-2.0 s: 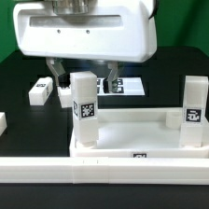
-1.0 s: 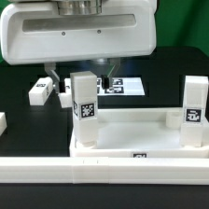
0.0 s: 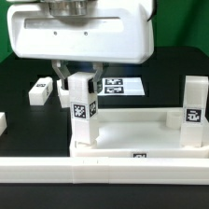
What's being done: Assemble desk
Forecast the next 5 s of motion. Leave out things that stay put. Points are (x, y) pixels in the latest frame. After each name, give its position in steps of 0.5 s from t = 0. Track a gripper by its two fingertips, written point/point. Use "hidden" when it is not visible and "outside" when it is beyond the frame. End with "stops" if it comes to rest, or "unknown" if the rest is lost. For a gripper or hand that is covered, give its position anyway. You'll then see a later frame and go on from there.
gripper: (74, 90)/(92, 91) (76, 89)/(87, 93) (80, 89)/(86, 94) (73, 87)/(97, 97) (65, 91)/(105, 94) (62, 93)/(108, 91) (68, 93)/(100, 91) (74, 93)/(94, 92) (74, 92)/(91, 94) (81, 91)/(91, 96) (77, 89)/(96, 98)

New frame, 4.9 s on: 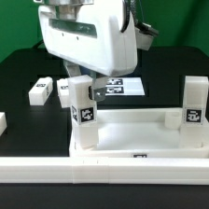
gripper: (81, 90)/(94, 97) (70, 90)/(106, 97) (65, 95)/(110, 94) (62, 95)/(106, 91) (74, 94)/(95, 92) (76, 93)/(95, 94) (76, 93)/(91, 96) (81, 93)/(89, 98) (79, 92)/(89, 99) (66, 93)/(102, 99) (63, 96)/(108, 96)

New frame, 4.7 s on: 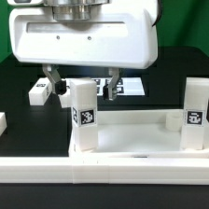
gripper: (64, 94)/(105, 98) (63, 96)/(108, 96) (64, 98)/(104, 95) (74, 97)/(94, 96) (74, 97)/(93, 98) (78, 96)/(91, 100) (81, 95)/(90, 100) (70, 94)/(101, 102) (63, 96)/(107, 98) (60, 99)/(106, 96) (69, 99)/(95, 96)

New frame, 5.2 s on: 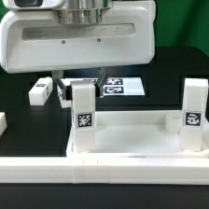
gripper: (72, 99)/(92, 97) (75, 98)/(95, 98) (77, 97)/(92, 100) (81, 96)/(90, 101) (75, 94)/(96, 104) (64, 97)/(104, 101) (64, 100)/(110, 100) (67, 101)/(104, 98) (75, 100)/(95, 99) (74, 100)/(94, 101) (72, 98)/(90, 101)

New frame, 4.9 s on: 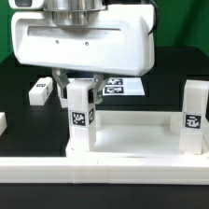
gripper: (72, 98)/(91, 101) (66, 96)/(95, 102) (88, 76)/(124, 81) (92, 77)/(126, 83) (96, 78)/(129, 84) (109, 83)/(139, 89) (116, 84)/(133, 93) (123, 88)/(129, 99) (117, 104)/(120, 118) (114, 114)/(118, 130) (116, 121)/(116, 123)

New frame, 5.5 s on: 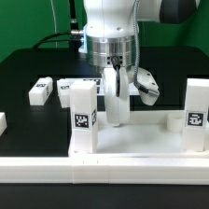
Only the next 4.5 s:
white tagged desk leg: (84, 118) (83, 110) (95, 111) (114, 110) (135, 107) (163, 102) (179, 98) (183, 93) (180, 88) (173, 84)
white desk top: (140, 138) (125, 127) (126, 125) (126, 123) (128, 121) (137, 120) (145, 118) (140, 116) (132, 115) (122, 113)
white tagged desk leg: (196, 115) (182, 100) (183, 94) (179, 88) (173, 81) (172, 76) (167, 73) (150, 70) hidden hidden
gripper: (114, 121)/(115, 123) (98, 113)/(99, 114) (94, 113)/(95, 114) (88, 116)/(90, 117) (89, 116)/(92, 117) (100, 119)/(103, 120) (105, 122)/(108, 122) (104, 123)/(107, 122) (103, 125)/(106, 124) (106, 125)/(108, 125)

